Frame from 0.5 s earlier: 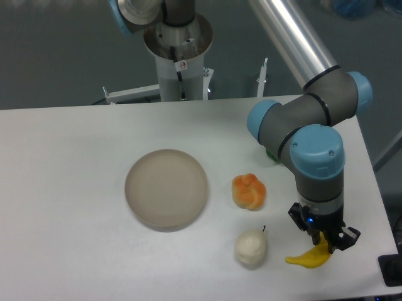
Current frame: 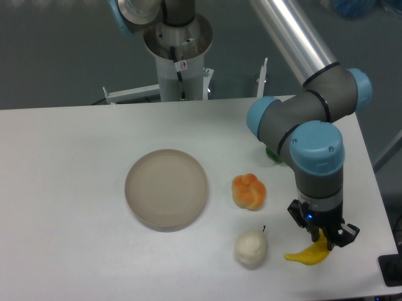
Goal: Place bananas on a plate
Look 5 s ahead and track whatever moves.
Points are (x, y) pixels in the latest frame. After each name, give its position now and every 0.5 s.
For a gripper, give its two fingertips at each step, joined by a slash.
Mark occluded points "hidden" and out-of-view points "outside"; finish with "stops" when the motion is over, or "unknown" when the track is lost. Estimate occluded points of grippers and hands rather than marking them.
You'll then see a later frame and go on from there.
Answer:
yellow banana: (318, 229) (280, 218) (241, 206) (206, 193) (182, 186) (176, 184) (174, 185) (174, 188) stops
gripper: (332, 248)/(318, 241) (312, 234)/(298, 227) (263, 217)/(250, 211) (216, 204)/(204, 199) (188, 198)/(178, 193) (183, 196)/(172, 191) (181, 198)/(170, 193) (181, 200)/(170, 194) (191, 203)/(164, 191) (224, 201)/(191, 188) (279, 192)/(245, 178)

